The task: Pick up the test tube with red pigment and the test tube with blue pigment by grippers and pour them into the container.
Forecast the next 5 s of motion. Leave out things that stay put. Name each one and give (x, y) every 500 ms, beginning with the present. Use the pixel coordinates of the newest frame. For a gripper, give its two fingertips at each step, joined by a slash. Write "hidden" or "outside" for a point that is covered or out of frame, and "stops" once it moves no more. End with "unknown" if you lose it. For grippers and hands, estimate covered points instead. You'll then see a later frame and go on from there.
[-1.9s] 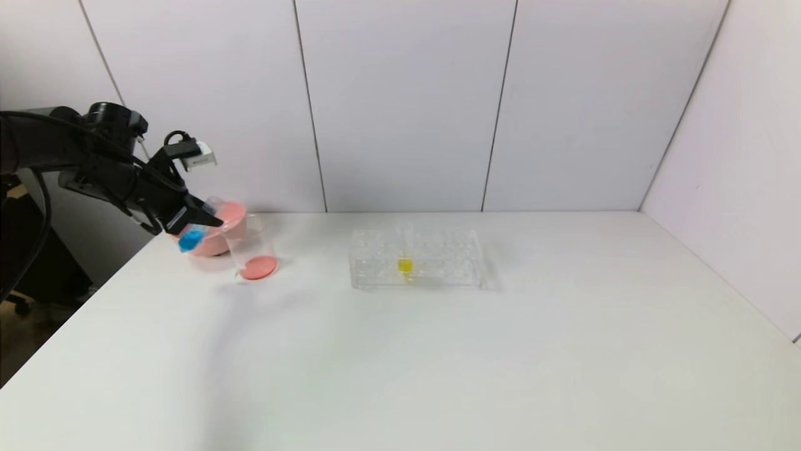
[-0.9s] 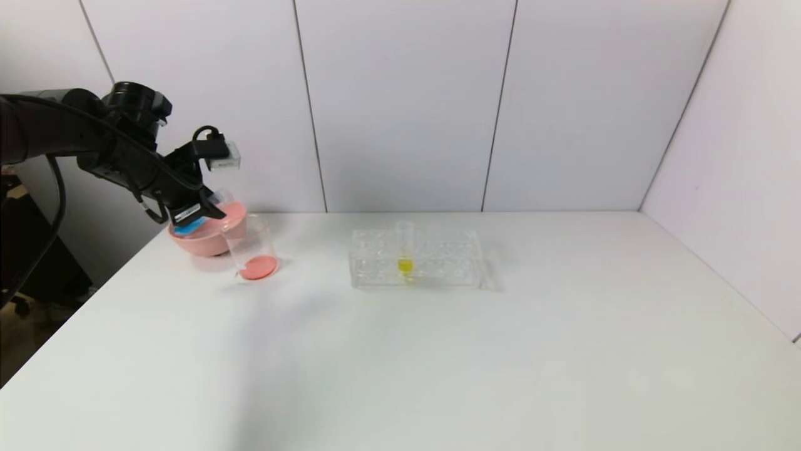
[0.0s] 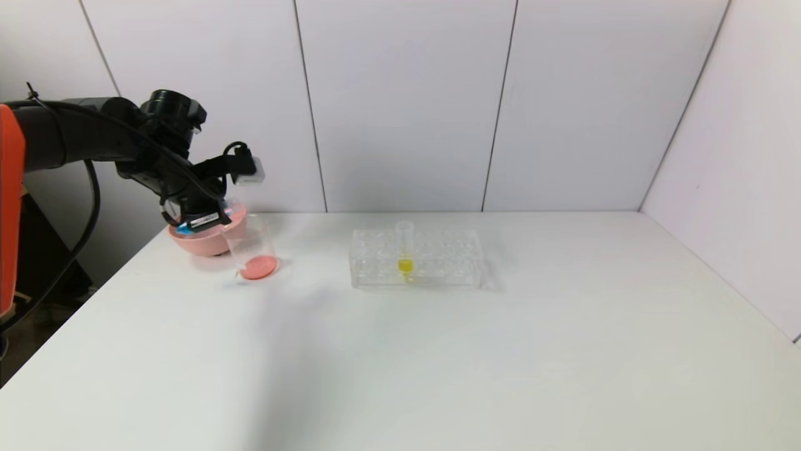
clear test tube with blue pigment: (203, 219) (202, 219) (199, 220) (196, 221) (194, 222) (188, 223) (190, 223) (187, 221) (190, 218) (189, 213) (183, 207)
robot's left gripper: (225, 208)/(228, 218) (224, 207)/(227, 217) (224, 207)/(227, 218) (218, 209)/(220, 220) (211, 213)/(213, 224) (207, 214)/(208, 225) (205, 214)/(206, 226) (207, 213)/(208, 224) (207, 210)/(207, 222) (212, 203)/(213, 214) (215, 184)/(222, 192)

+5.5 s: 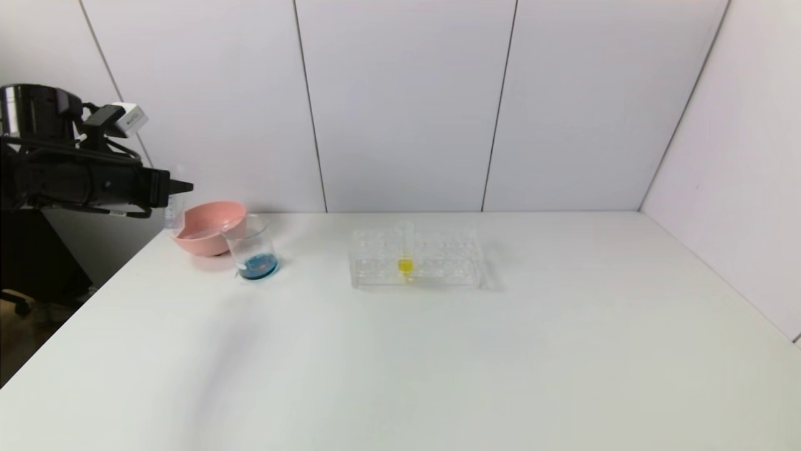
clear test tube with blue pigment: (176, 200) (162, 193) (148, 186) (180, 196) (189, 202) (201, 229) stops
robot's left gripper: (176, 183)/(187, 185) (120, 182)/(134, 180) (128, 173)/(142, 171) (173, 178)/(184, 176) (183, 183)/(194, 181) (175, 185)/(210, 179) (164, 179)/(216, 172) (167, 198)/(220, 195) (95, 201)/(161, 204) outside outside

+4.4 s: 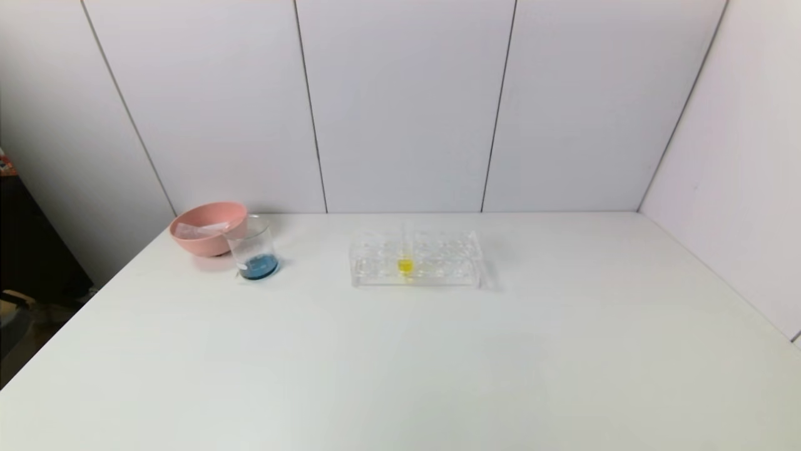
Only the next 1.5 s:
robot's left gripper: outside/(25, 295) outside outside outside

